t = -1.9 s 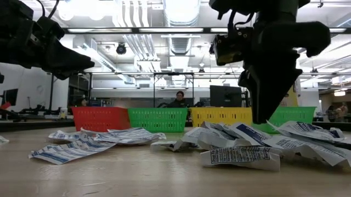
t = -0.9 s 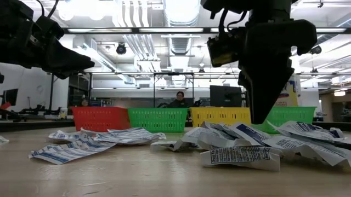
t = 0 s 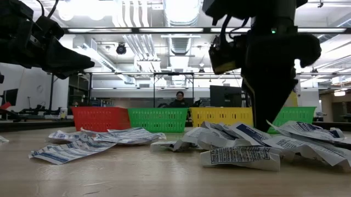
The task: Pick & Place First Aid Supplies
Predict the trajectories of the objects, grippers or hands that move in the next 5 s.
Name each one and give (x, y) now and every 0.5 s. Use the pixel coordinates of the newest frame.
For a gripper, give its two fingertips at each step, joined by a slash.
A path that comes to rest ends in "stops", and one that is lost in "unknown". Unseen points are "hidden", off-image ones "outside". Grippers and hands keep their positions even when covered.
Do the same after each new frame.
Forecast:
robot's right gripper: (259, 133)/(258, 132) (259, 139)/(257, 138) (257, 127)/(256, 126) (260, 130)/(257, 128) (264, 135)/(261, 133) (265, 140)/(264, 138) (269, 137)/(269, 137) (281, 81)/(281, 81) (272, 76)/(272, 76) (269, 81)/(269, 81) (285, 89)/(285, 89)

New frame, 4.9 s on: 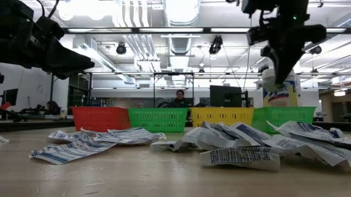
small greenish packet: (273, 86) (275, 101) hidden hidden hidden hidden hidden hidden hidden hidden hidden
robot's right gripper: (280, 84)/(280, 84) (284, 101)/(284, 101) (279, 113)/(279, 113) (280, 115)/(280, 114) (269, 97)/(267, 97) (278, 63)/(272, 67) (287, 37)/(276, 46) (258, 91)/(249, 95) (251, 121)/(240, 120) (244, 123)/(234, 121) (248, 142)/(237, 139)

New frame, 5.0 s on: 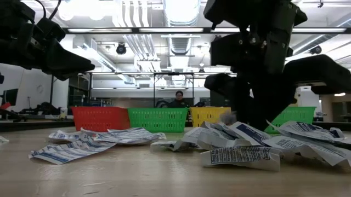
small white packet: hidden hidden hidden hidden hidden hidden hidden hidden (240, 112) (270, 69) (277, 63)
robot's right gripper: (248, 142)/(237, 139) (246, 137)/(238, 135) (236, 126)/(225, 124) (236, 144)/(223, 141) (234, 127)/(222, 125) (229, 131)/(217, 128) (229, 143)/(218, 139) (232, 142)/(231, 141) (247, 110)/(247, 110) (287, 65)/(287, 65) (280, 64)/(280, 64)

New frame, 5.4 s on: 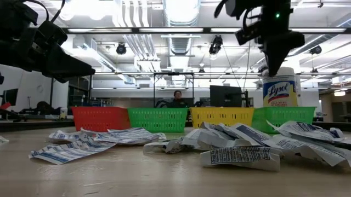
robot's right gripper: (272, 76)/(272, 76) (280, 98)/(280, 98) (283, 113)/(283, 113) (279, 114)/(279, 114) (279, 111)/(276, 109) (269, 85)/(267, 86) (243, 59)/(241, 62) (224, 44)/(221, 49) (205, 73)/(201, 80) (185, 108)/(183, 112) (195, 128)/(193, 128)

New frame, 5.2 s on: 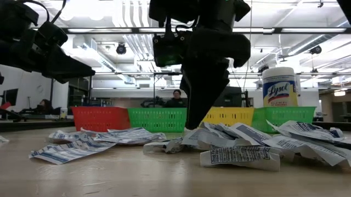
robot's right gripper: (192, 126)/(191, 127) (189, 129)/(189, 129) (193, 138)/(192, 137) (205, 139)/(204, 136) (218, 126)/(217, 123) (227, 121)/(221, 119) (224, 124)/(216, 121) (225, 138)/(218, 134) (224, 140)/(222, 138) (226, 126)/(226, 126) (285, 65)/(284, 65)

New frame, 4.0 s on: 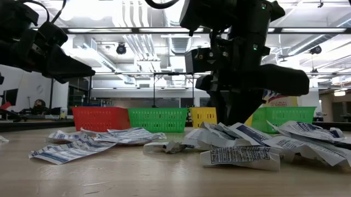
small flat packet: hidden hidden hidden (294, 67) (273, 72) hidden hidden hidden hidden hidden hidden
robot's right gripper: (224, 140)/(222, 138) (226, 126)/(226, 126) (285, 65)/(284, 65) (296, 67)/(296, 67) (270, 71)/(270, 71) (273, 90)/(273, 90) (280, 106)/(280, 106) (280, 108)/(280, 108) (282, 112)/(282, 112) (279, 103)/(277, 102) (267, 65)/(265, 68)

